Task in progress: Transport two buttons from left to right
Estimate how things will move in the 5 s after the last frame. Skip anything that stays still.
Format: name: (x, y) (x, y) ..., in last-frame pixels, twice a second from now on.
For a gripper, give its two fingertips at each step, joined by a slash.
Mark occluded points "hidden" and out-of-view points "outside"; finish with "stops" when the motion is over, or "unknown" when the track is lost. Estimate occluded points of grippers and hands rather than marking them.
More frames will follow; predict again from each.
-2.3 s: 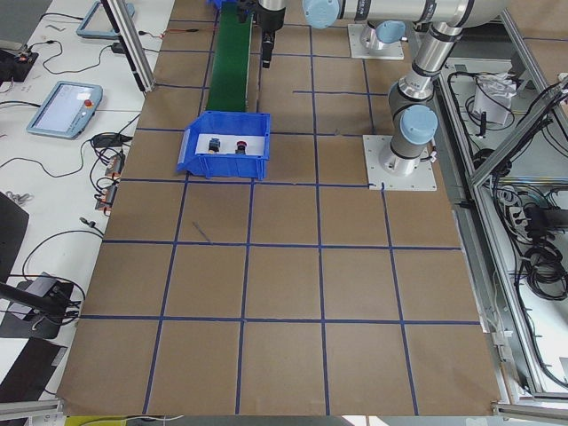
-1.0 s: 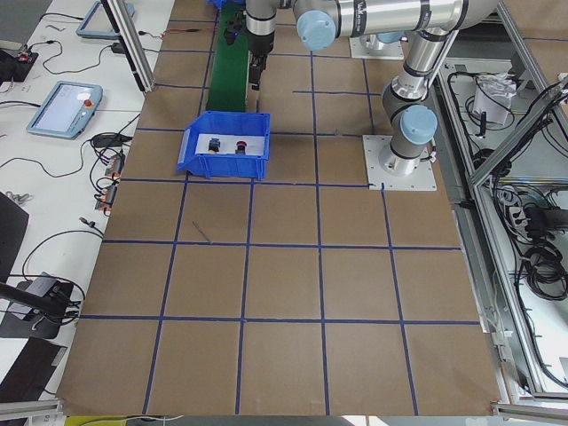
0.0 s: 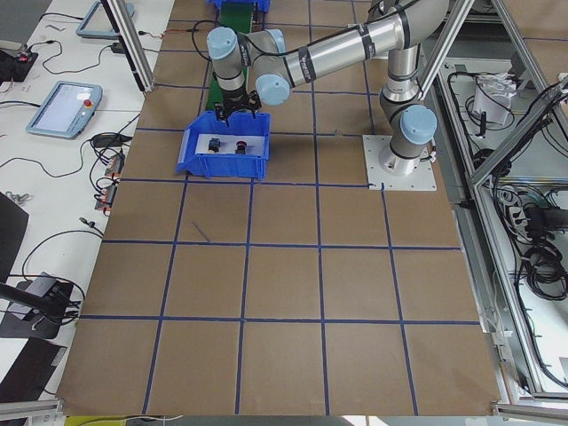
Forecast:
red push button: (240, 147) (240, 147) (240, 147) (240, 147) (240, 147) (237, 145) (234, 142) (230, 124) (226, 107) (225, 96) (227, 92)
robot's left gripper: (230, 125)/(253, 118) (223, 142)/(246, 138) (227, 149)/(250, 144) (230, 153)/(250, 148) (231, 155)/(249, 151) (233, 154)/(243, 152) (230, 144)/(240, 142) (223, 125)/(234, 122) (224, 106)/(232, 101) (219, 99)/(222, 93) (226, 92)/(227, 86)

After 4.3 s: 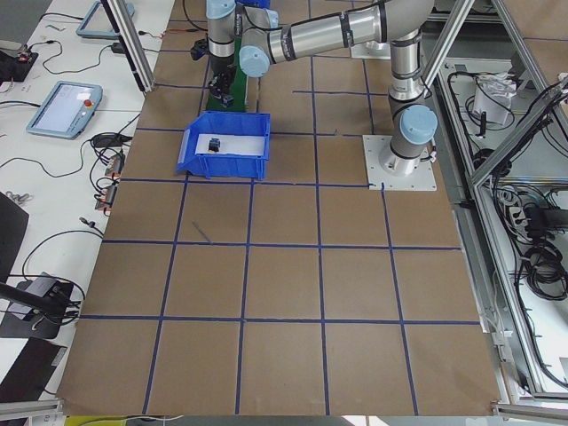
red push button: (224, 98) (226, 94) (228, 90) (230, 86) (230, 85) hidden hidden hidden hidden hidden hidden
robot's left gripper: (221, 102)/(227, 96) (222, 97)/(223, 90) (230, 88)/(230, 82) (232, 90)/(232, 83) (231, 91)/(231, 79) (228, 86)/(231, 70) (213, 112)/(225, 97) (197, 140)/(220, 131) (196, 146)/(220, 144) (200, 149)/(221, 148) (207, 150)/(219, 149)

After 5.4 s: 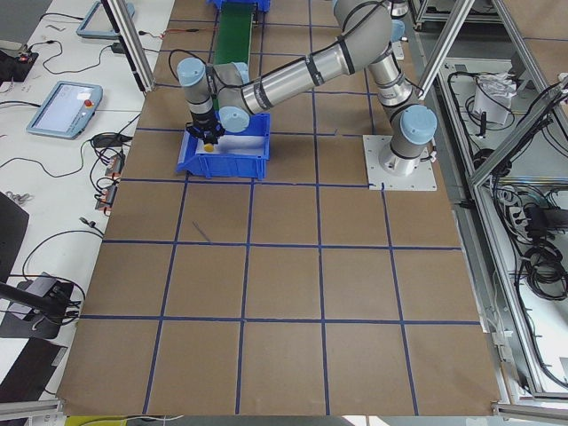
yellow push button: (209, 142) (215, 125) (221, 108) (226, 93) (226, 94) (227, 94) (228, 95) (228, 93) (229, 91) (229, 88) (229, 86)
robot's left gripper: (207, 141)/(217, 140) (213, 119)/(222, 115) (221, 98)/(226, 92) (225, 99)/(226, 92) (228, 102)/(228, 96) (227, 104)/(226, 94) (233, 85)/(232, 69) (263, 56)/(262, 40) (274, 54)/(274, 38) stops

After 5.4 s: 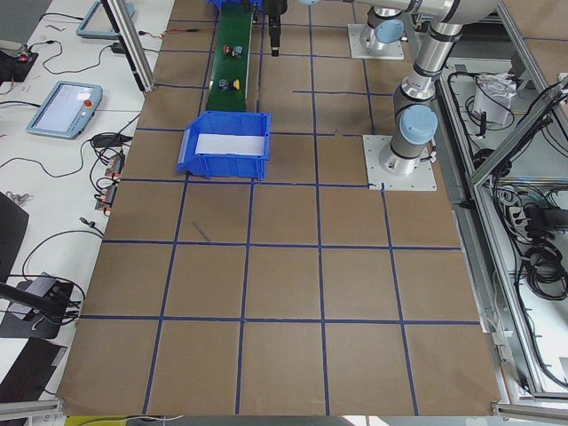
red push button: (233, 51) (233, 49) (234, 47) (234, 45) (234, 43) (234, 41) (234, 39) (234, 37) hidden hidden hidden
yellow push button: (229, 84) (230, 82) (230, 80) (230, 78) (230, 76) (230, 74) (230, 71) (231, 69) (231, 67) stops
robot's right gripper: outside (238, 17)/(240, 5) (233, 32)/(235, 20) (232, 37)/(235, 26) (233, 39)/(235, 27) (236, 44)/(238, 32) (240, 46)/(242, 35) (239, 43)/(241, 35) (234, 26)/(234, 21) outside outside

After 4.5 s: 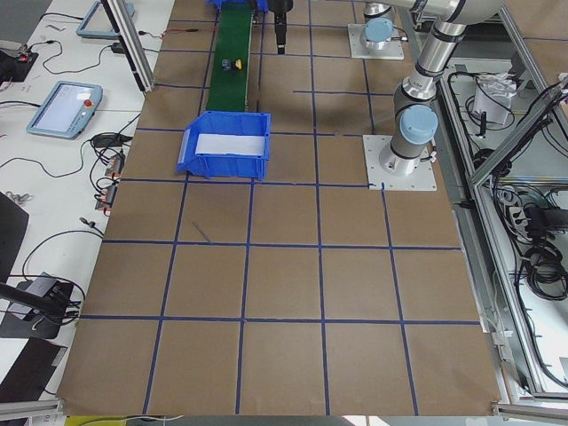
yellow push button: (232, 65) (232, 63) (232, 61) (233, 59) (233, 57) (233, 55) (233, 53) (233, 51) (233, 49) stops
robot's right gripper: outside outside outside outside outside outside outside (232, 17)/(230, 7) (229, 34)/(227, 23) (228, 40)/(227, 29) (228, 43)/(227, 32)

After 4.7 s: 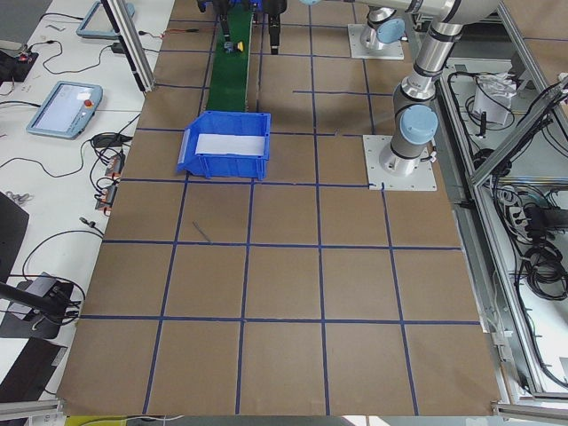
yellow push button: (233, 47) (233, 45) (233, 43) (234, 31) (235, 19) (235, 7) hidden hidden hidden hidden hidden
robot's right gripper: (228, 41)/(227, 30) (228, 43)/(227, 32) (228, 44)/(227, 33) (228, 46)/(228, 36) (229, 40)/(229, 35) (230, 12)/(230, 7) outside outside outside outside outside

